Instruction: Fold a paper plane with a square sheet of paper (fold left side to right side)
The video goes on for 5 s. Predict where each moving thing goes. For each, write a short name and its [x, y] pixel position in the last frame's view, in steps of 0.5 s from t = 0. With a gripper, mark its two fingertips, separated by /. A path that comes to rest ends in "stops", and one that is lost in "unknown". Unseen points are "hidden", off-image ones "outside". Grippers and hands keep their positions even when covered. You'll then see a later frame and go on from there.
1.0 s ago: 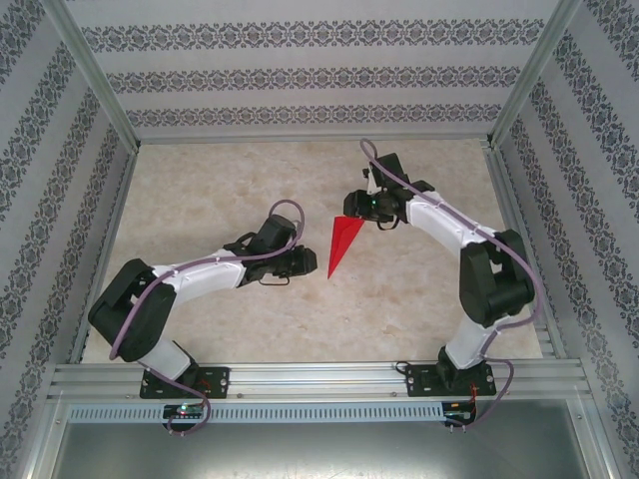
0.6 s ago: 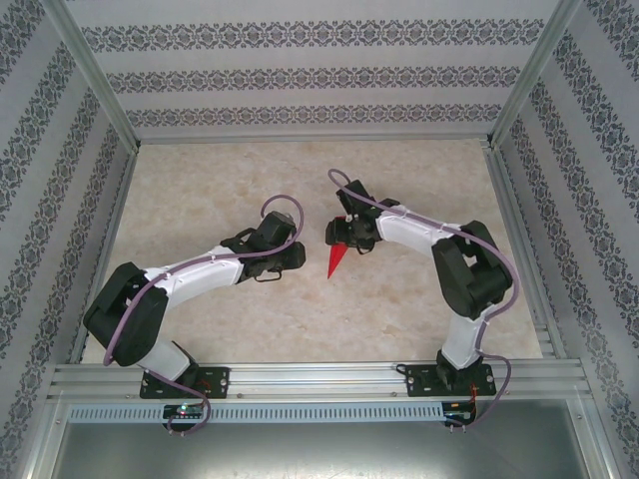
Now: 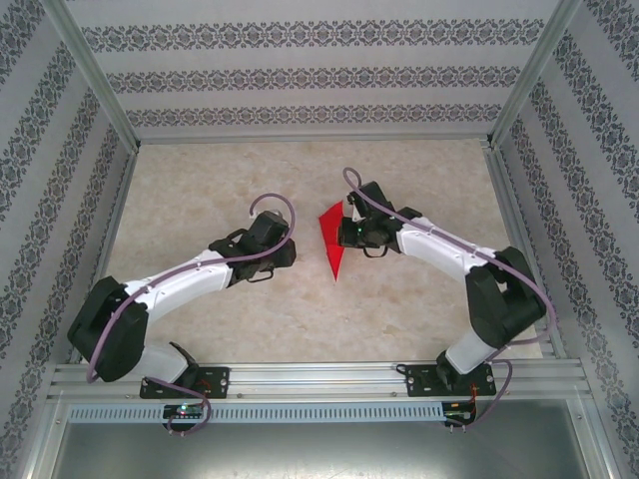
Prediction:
red paper plane: [333, 235] [330, 253] [332, 257] [331, 258] [330, 258] [333, 250] [348, 213] stops
robot's left gripper: [279, 251]/[290, 250] [265, 249]/[278, 248] [255, 252]/[277, 249] [252, 252]/[275, 249] [251, 252]/[275, 249] [249, 251]/[273, 247] [237, 254]/[273, 252] [235, 259]/[271, 257] [228, 253]/[264, 248] [181, 234]/[219, 221] [179, 230]/[217, 227]
robot's right gripper: [342, 238]/[342, 238] [341, 258]/[350, 261] [330, 263]/[346, 262] [332, 275]/[348, 272] [326, 274]/[337, 272] [335, 265]/[335, 265] [348, 225]/[349, 225] [345, 229]/[352, 228] [345, 219]/[360, 217] [387, 209]/[425, 207] [427, 223]/[461, 231]

